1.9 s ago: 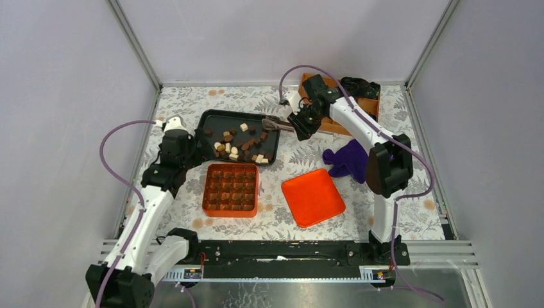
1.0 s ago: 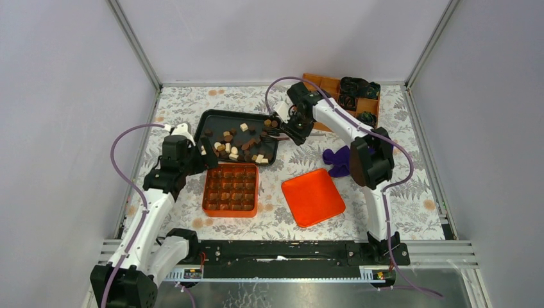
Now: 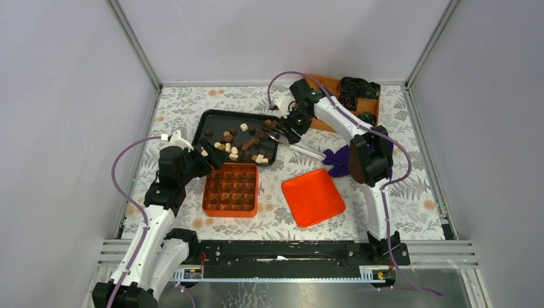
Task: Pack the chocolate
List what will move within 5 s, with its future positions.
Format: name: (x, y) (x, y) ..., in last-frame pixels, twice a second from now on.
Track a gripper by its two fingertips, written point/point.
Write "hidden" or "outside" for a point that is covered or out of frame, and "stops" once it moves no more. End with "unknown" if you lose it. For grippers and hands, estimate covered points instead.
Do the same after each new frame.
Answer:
metal tongs with white handle: (295, 145) (294, 143) (295, 142) (294, 126) (293, 120) (294, 123) (299, 123) (290, 125) (287, 123) (286, 120) (280, 118)
robot's left gripper: (211, 161)/(228, 153) (221, 155)/(232, 148) (230, 156)/(235, 149) (253, 148)/(257, 147) (281, 115)/(284, 118) (295, 109)/(295, 109) (306, 113)/(306, 113) (290, 112)/(290, 112) (284, 106)/(284, 106) (283, 104)/(283, 104) (276, 101)/(276, 101)
robot's right gripper: (291, 143)/(297, 133) (294, 142)/(299, 136) (295, 141)/(295, 141) (295, 123)/(295, 123) (293, 124)/(293, 124) (292, 127)/(292, 126) (298, 127)/(298, 127) (311, 114)/(315, 112) (294, 140)/(298, 129) (285, 140)/(287, 134) (281, 129)/(284, 127)

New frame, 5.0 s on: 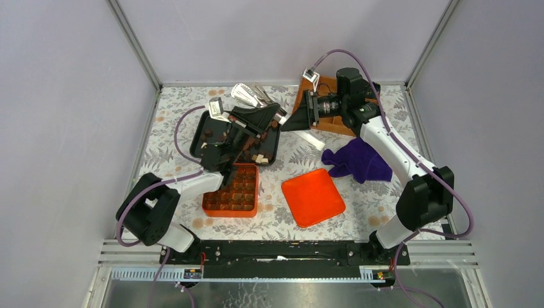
metal tongs with white handle: (280, 117) (279, 115) (279, 116) (284, 121) (296, 128) (292, 135) (288, 129) (288, 100) (287, 98) (287, 101) (286, 106)
robot's left gripper: (276, 101)/(276, 101) (274, 100)/(274, 100) (269, 105)/(269, 106) (244, 130)/(250, 130) (209, 144)/(229, 140) (192, 157)/(213, 152) (233, 160)/(242, 155) (267, 124)/(270, 129) (274, 98)/(275, 105) (273, 89)/(273, 92) (275, 90)/(275, 90)
robot's right gripper: (281, 129)/(283, 126) (280, 127)/(282, 125) (279, 125)/(280, 123) (285, 125)/(290, 120) (296, 139)/(303, 132) (294, 145)/(299, 137) (284, 141)/(289, 136) (287, 109)/(287, 109) (289, 106)/(287, 108) (288, 111)/(286, 113) (287, 117)/(285, 118)

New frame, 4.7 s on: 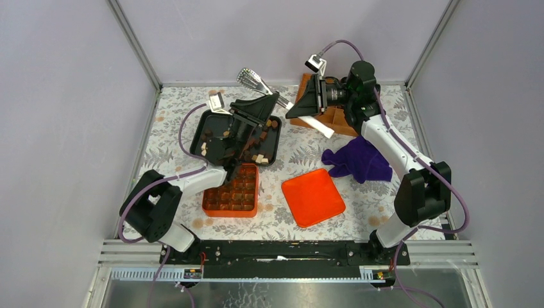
metal tongs with white handle: (286, 104) (286, 107) (286, 108) (286, 109) (286, 109) (285, 111) (286, 111) (291, 109) (299, 110) (309, 117) (302, 125)
robot's left gripper: (274, 89)/(274, 90) (277, 91)/(277, 91) (276, 91)/(276, 91) (279, 93)/(279, 92) (280, 93)/(279, 93) (279, 96)/(279, 95) (275, 96)/(275, 95) (270, 102)/(271, 100) (249, 127)/(257, 125) (223, 138)/(243, 132) (195, 147)/(217, 141)
robot's right gripper: (287, 114)/(285, 116) (286, 118)/(286, 119) (286, 117)/(286, 118) (286, 117)/(286, 118) (286, 118)/(285, 119) (283, 121)/(283, 122) (281, 120)/(281, 121) (281, 119)/(281, 121) (298, 116)/(299, 117) (308, 124)/(312, 122) (306, 128)/(311, 125)

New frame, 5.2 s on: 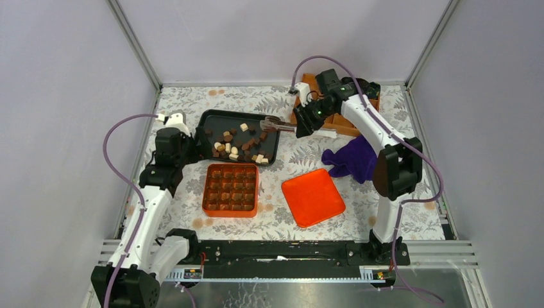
metal tongs with white handle: (298, 129) (296, 131) (292, 134) (291, 134) (290, 134) (290, 134) (292, 134) (294, 137) (289, 150) (283, 163) (283, 163)
brown chocolate piece: (264, 136) (264, 136) (264, 136) (262, 136) (261, 135) (261, 135) (262, 135) (259, 136) (255, 152) (250, 168) (250, 170)
robot's left gripper: (188, 150)/(211, 145) (186, 157)/(209, 155) (184, 155)/(207, 153) (184, 155)/(208, 153) (185, 156)/(208, 154) (188, 156)/(211, 155) (203, 157)/(222, 151) (205, 160)/(221, 150) (207, 159)/(221, 149) stops
robot's right gripper: (298, 136)/(303, 131) (297, 140)/(302, 134) (295, 143)/(300, 137) (292, 143)/(297, 136) (291, 143)/(296, 136) (291, 143)/(295, 136) (294, 141)/(298, 134) (295, 146)/(299, 139) (290, 166)/(292, 157) (287, 172)/(288, 163) (287, 172)/(288, 163)

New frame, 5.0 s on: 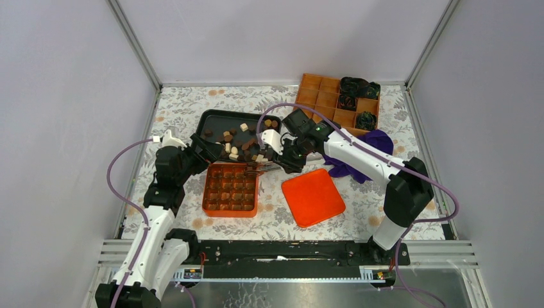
metal tongs with white handle: (283, 163) (283, 162) (293, 148) (298, 139) (295, 137) (291, 137) (288, 136) (287, 136) (289, 135) (286, 146) (281, 159)
dark chocolate piece: (258, 142) (258, 142) (258, 142) (258, 142) (258, 142) (258, 141) (258, 141) (258, 139) (259, 136) (251, 146) (243, 161)
robot's left gripper: (208, 156)/(222, 145) (209, 157)/(223, 146) (211, 154)/(225, 144) (216, 142)/(227, 133) (218, 144)/(228, 134) (217, 146)/(227, 137) (218, 148)/(227, 138) (218, 148)/(227, 138) (219, 149)/(228, 139) (213, 147)/(225, 138) (202, 146)/(217, 137)
robot's right gripper: (287, 172)/(288, 163) (286, 172)/(288, 162) (288, 161)/(290, 154) (299, 146)/(303, 140) (294, 144)/(298, 138) (291, 145)/(295, 138) (287, 145)/(291, 138) (288, 144)/(291, 139) (290, 145)/(294, 139) (291, 149)/(294, 143) (281, 169)/(282, 162)

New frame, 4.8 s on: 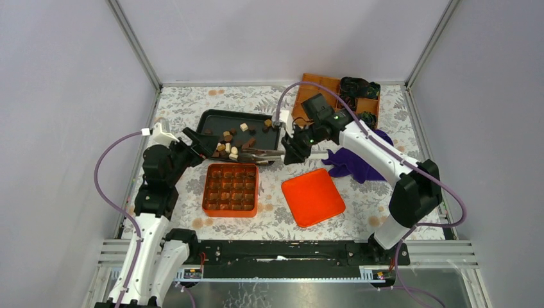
metal tongs with white handle: (283, 156) (276, 164) (272, 162) (271, 162) (284, 146) (290, 134) (291, 132) (292, 128) (289, 128) (288, 128) (283, 130)
dark chocolate piece: (244, 156) (241, 170) stops
robot's right gripper: (285, 163)/(286, 156) (279, 172)/(280, 165) (276, 169)/(278, 162) (274, 170)/(276, 162) (282, 156)/(285, 149) (293, 142)/(296, 136) (295, 140)/(296, 133) (295, 135)/(295, 127) (293, 135)/(293, 128) (292, 136)/(292, 128) (287, 138)/(286, 130)

